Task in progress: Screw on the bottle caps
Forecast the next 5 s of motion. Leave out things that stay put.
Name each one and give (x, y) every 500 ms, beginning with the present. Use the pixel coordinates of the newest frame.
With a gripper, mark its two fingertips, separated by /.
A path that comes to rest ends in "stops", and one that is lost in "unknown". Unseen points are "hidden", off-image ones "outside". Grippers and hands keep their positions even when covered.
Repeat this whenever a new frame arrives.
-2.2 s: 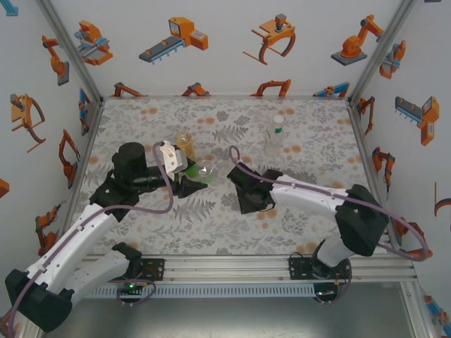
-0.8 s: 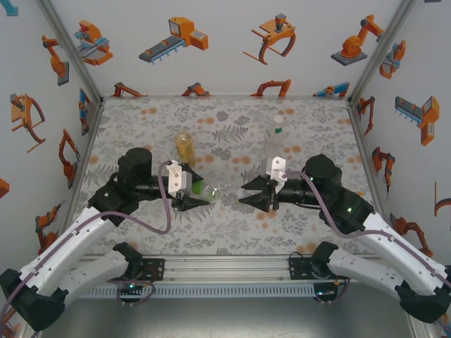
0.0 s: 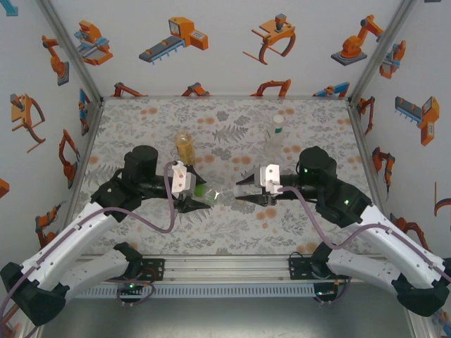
translucent white cap: (238, 191) (235, 191) (233, 190) (232, 193) (231, 194) (229, 194) (227, 192) (225, 190) (224, 187) (226, 188) (228, 189)
robot's right gripper: (235, 196)/(235, 183) (231, 196)/(230, 183) (230, 196)/(229, 183) (229, 198)/(227, 185) (227, 201)/(225, 188) (225, 203)/(223, 190) (222, 196)/(222, 184) (223, 175)/(229, 170) (226, 170)/(233, 171) (235, 165)/(247, 161) (230, 192)/(234, 169)

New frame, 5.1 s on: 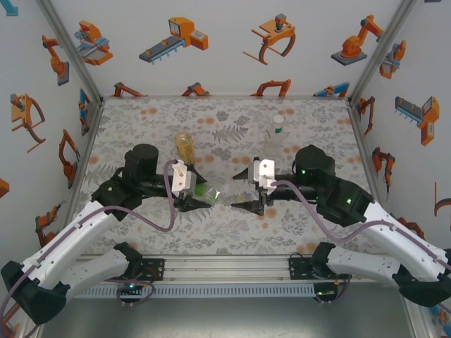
robot's right gripper: (230, 200)/(231, 177) (228, 199)/(228, 183) (226, 196)/(226, 183) (227, 194)/(227, 182) (228, 176)/(233, 171) (231, 170)/(236, 172) (233, 171)/(245, 166) (233, 194)/(237, 175) (227, 197)/(227, 182) stops

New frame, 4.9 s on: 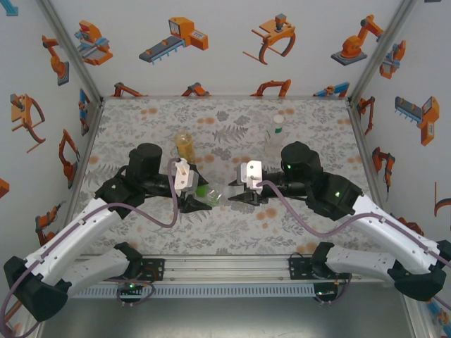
translucent white cap: (229, 192) (228, 190) (226, 188) (224, 186) (228, 190) (228, 192) (228, 193) (228, 191) (226, 183) (225, 181) hidden
robot's left gripper: (214, 188)/(213, 204) (213, 188)/(212, 204) (211, 185)/(211, 201) (211, 185)/(211, 200) (214, 187)/(212, 203) (214, 188)/(212, 205) (214, 189)/(212, 205) (214, 188)/(212, 204) (212, 181)/(212, 197) stops
robot's right gripper: (225, 196)/(225, 184) (224, 186)/(227, 177) (227, 171)/(233, 171) (228, 169)/(235, 170) (235, 175)/(242, 165) (227, 198)/(228, 180) (226, 196)/(226, 184) (224, 189)/(227, 178) (229, 171)/(235, 167) (231, 165)/(237, 167) (220, 165)/(231, 168)

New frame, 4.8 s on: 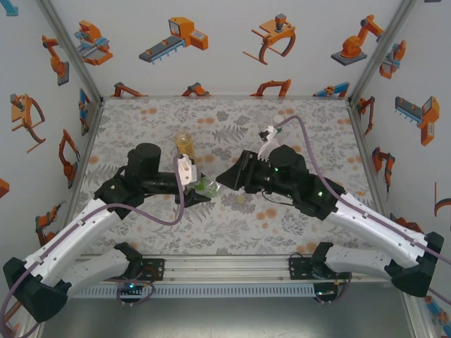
clear bottle with green label: (207, 187) (207, 185) (207, 183) (206, 181) (208, 181) (221, 178) (239, 169) (244, 156) (247, 144) stops
robot's left gripper: (211, 179)/(212, 195) (211, 178)/(212, 193) (209, 173)/(212, 189) (209, 171)/(212, 187) stops
robot's right gripper: (225, 165)/(234, 167) (212, 165)/(224, 169) (204, 167)/(216, 171) (204, 166)/(214, 169) (204, 166)/(215, 168) (221, 169)/(234, 170) (237, 152)/(251, 151) (239, 135)/(252, 133) (239, 135)/(252, 132) (239, 135)/(253, 131) (239, 132)/(255, 129)

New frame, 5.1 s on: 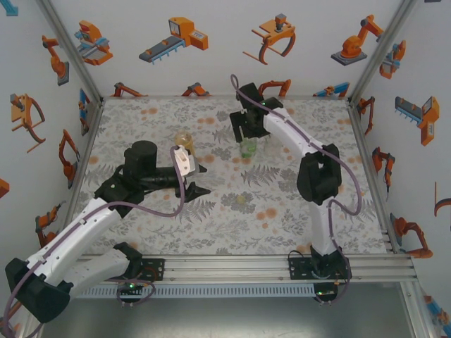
bottle with yellow label: (185, 149) (185, 149) (185, 149) (185, 149) (185, 149) (185, 149) (184, 149) (188, 150) (203, 152) (226, 158) (235, 162)
robot's left gripper: (208, 168)/(212, 186) (201, 162)/(207, 179) (177, 146)/(194, 169) (155, 136)/(180, 150) (142, 123)/(169, 127) (138, 126)/(163, 126) (142, 128)/(166, 129) (145, 128)/(169, 130) (156, 125)/(177, 131) (190, 130)/(203, 147) (206, 140)/(213, 164)
robot's right gripper: (239, 130)/(255, 127) (240, 117)/(256, 114) (219, 139)/(233, 134) (195, 144)/(208, 134) (186, 146)/(198, 135) (178, 139)/(190, 127) (173, 136)/(182, 127) (176, 137)/(185, 128) (192, 137)/(202, 127) (211, 143)/(223, 133) (227, 148)/(239, 138)

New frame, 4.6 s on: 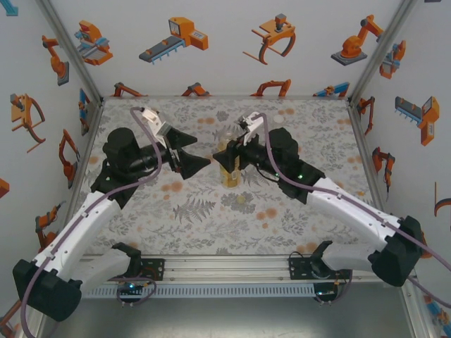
bottle with yellow label: (229, 158) (236, 163) (241, 164) (242, 160) (245, 157) (245, 156) (247, 156) (234, 144) (213, 143) (209, 149) (208, 151)
robot's left gripper: (194, 132)/(206, 151) (212, 143)/(217, 168) (237, 147)/(237, 172) (250, 152)/(249, 176) (253, 155)/(252, 173) (253, 157)/(252, 172) (253, 158)/(253, 173) (237, 147)/(239, 161) (212, 146)/(217, 160) (204, 153)/(211, 166) (202, 152)/(209, 165)
robot's right gripper: (217, 144)/(228, 135) (229, 148)/(241, 138) (233, 149)/(242, 136) (236, 145)/(245, 132) (239, 143)/(248, 130) (239, 143)/(249, 130) (246, 143)/(259, 128) (258, 140)/(273, 129) (251, 146)/(265, 141) (243, 167)/(256, 163) (237, 183)/(249, 180)

